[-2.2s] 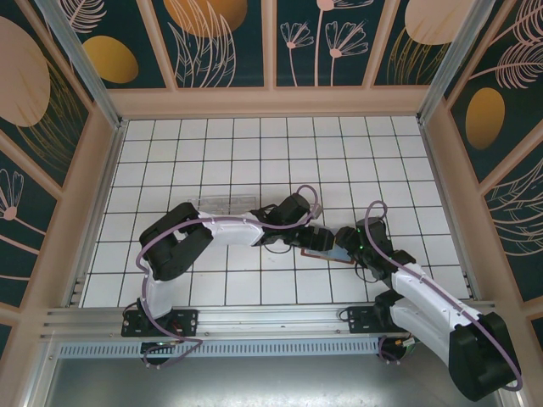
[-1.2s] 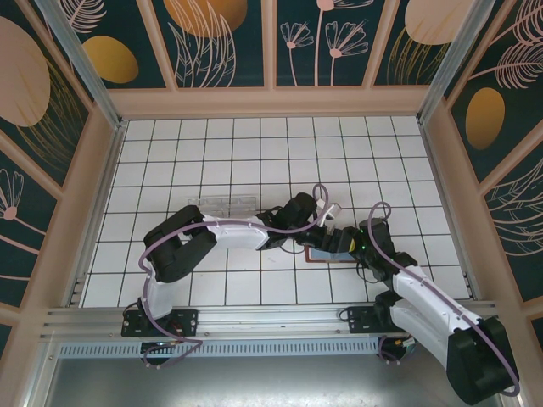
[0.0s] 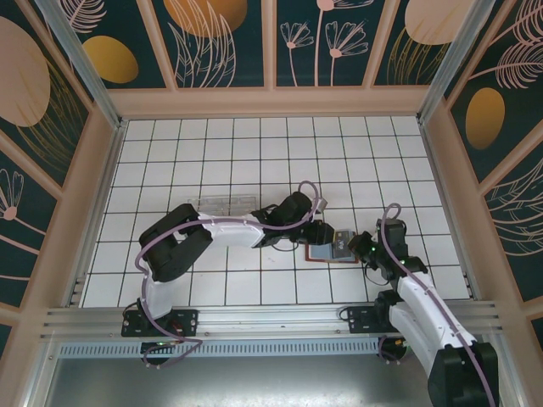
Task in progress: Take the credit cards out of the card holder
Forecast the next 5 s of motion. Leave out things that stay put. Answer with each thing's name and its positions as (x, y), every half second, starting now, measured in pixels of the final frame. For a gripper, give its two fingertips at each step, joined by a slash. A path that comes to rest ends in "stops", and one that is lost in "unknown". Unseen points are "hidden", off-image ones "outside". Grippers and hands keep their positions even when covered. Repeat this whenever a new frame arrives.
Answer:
brown card holder: (332, 246) (331, 246) (330, 247) (330, 247) (322, 245) (308, 242) stops
black credit card: (342, 244) (341, 245) (341, 245) (341, 245) (332, 243) (317, 241) stops
robot's left gripper: (330, 235)/(335, 235) (326, 242)/(334, 242) (328, 244)/(336, 243) (332, 243)/(340, 242) (319, 242)/(326, 242) (302, 240)/(310, 240) (307, 236)/(315, 235) (303, 240)/(311, 238) (306, 240)/(313, 239) stops
robot's right gripper: (351, 242)/(351, 242) (345, 246)/(346, 247) (344, 246)/(345, 246) (344, 245)/(345, 246) (345, 241)/(347, 242) (325, 238)/(328, 239) (323, 240)/(325, 240) (322, 239)/(324, 240) (321, 240)/(323, 241) (321, 240)/(322, 240) (326, 235)/(328, 235)

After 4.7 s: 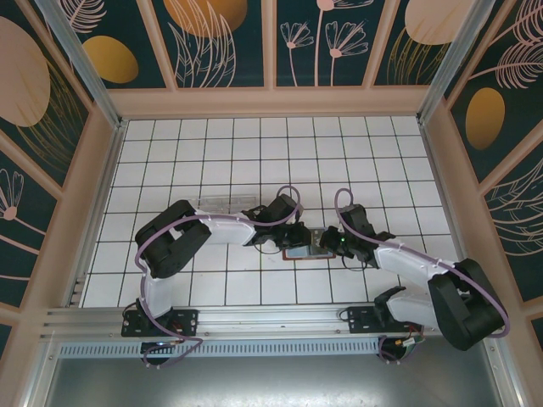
brown card holder: (309, 243) (309, 243) (307, 243) (305, 243) (305, 242) (302, 241) stops
black credit card: (319, 242) (319, 242) (317, 241) (315, 241) (314, 240) (311, 239) stops
robot's left gripper: (308, 241)/(311, 240) (308, 241)/(312, 240) (307, 242)/(312, 241) (303, 241)/(308, 239) (302, 241)/(307, 240) (301, 240)/(306, 239) (301, 239)/(303, 238) (298, 240)/(298, 240) (297, 239)/(298, 239) (294, 238)/(294, 238) (292, 242)/(292, 242)
robot's right gripper: (321, 240)/(323, 241) (327, 239)/(328, 239) (325, 237)/(325, 238) (324, 239)/(325, 239) (327, 242)/(327, 242) (322, 242)/(323, 242) (321, 241)/(321, 241) (320, 240)/(320, 240) (318, 240)/(321, 241) (312, 233)/(319, 235) (308, 235)/(314, 237)

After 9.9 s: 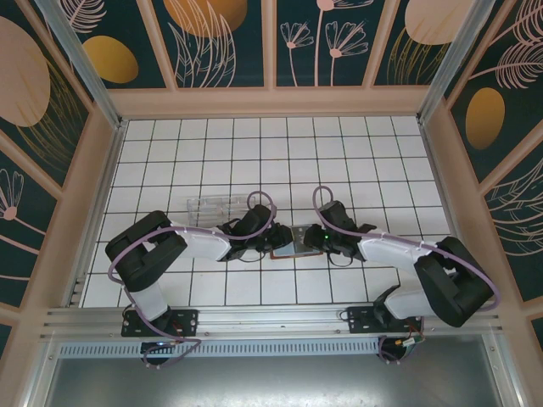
robot's left gripper: (288, 237)/(293, 235) (296, 238)/(301, 237) (300, 240)/(304, 238) (299, 241)/(304, 239) (299, 241)/(303, 239) (300, 241)/(303, 239) (301, 240)/(304, 239) (299, 241)/(300, 241) (292, 239)/(293, 239) (295, 242)/(302, 240) (299, 242)/(303, 240)

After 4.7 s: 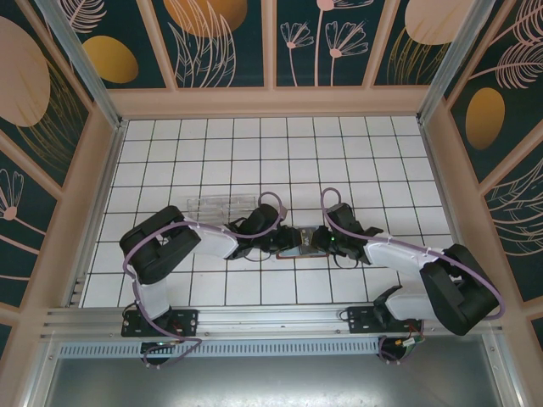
black credit card: (308, 240) (302, 240) (296, 240) (288, 239) (269, 229) (241, 208) hidden hidden hidden hidden hidden
robot's left gripper: (298, 242)/(303, 239) (301, 241)/(301, 241) (295, 240)/(296, 240) (285, 239)/(285, 239) (267, 231)/(267, 231) (230, 209)/(231, 209) (217, 209)/(218, 210) (208, 240)/(208, 240) (200, 242)/(200, 243) (202, 233)/(202, 234) (203, 234)/(203, 236)
robot's right gripper: (314, 240)/(318, 241) (314, 240)/(318, 241) (313, 239)/(317, 240) (313, 239)/(317, 241) (310, 237)/(319, 239) (295, 219)/(319, 219) (307, 214)/(332, 214) (308, 217)/(332, 217) stops

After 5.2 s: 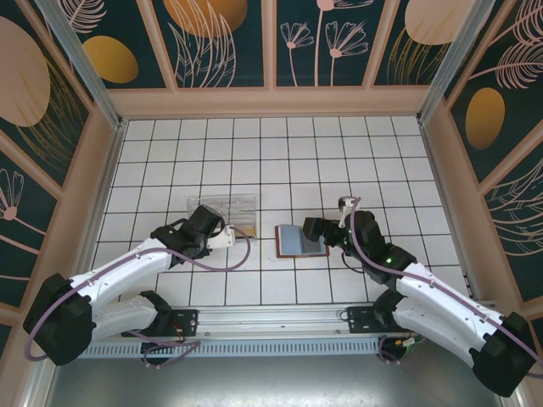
robot's left gripper: (201, 227)/(203, 239) (203, 216)/(207, 230) (219, 172)/(248, 190) (255, 206)/(276, 208) (282, 238)/(283, 238) (277, 248)/(278, 248) (279, 248)/(279, 248) (279, 248)/(280, 248) (280, 248)/(280, 248) (282, 248)/(282, 248) (278, 243)/(278, 243)
robot's right gripper: (306, 220)/(331, 220) (306, 220)/(331, 220) (304, 224)/(329, 225) (301, 230)/(325, 234) (303, 234)/(319, 237) (303, 238)/(320, 242) (306, 240)/(324, 243) (303, 241)/(321, 244) (301, 238)/(319, 240) (297, 236)/(316, 239) (306, 233)/(323, 235)

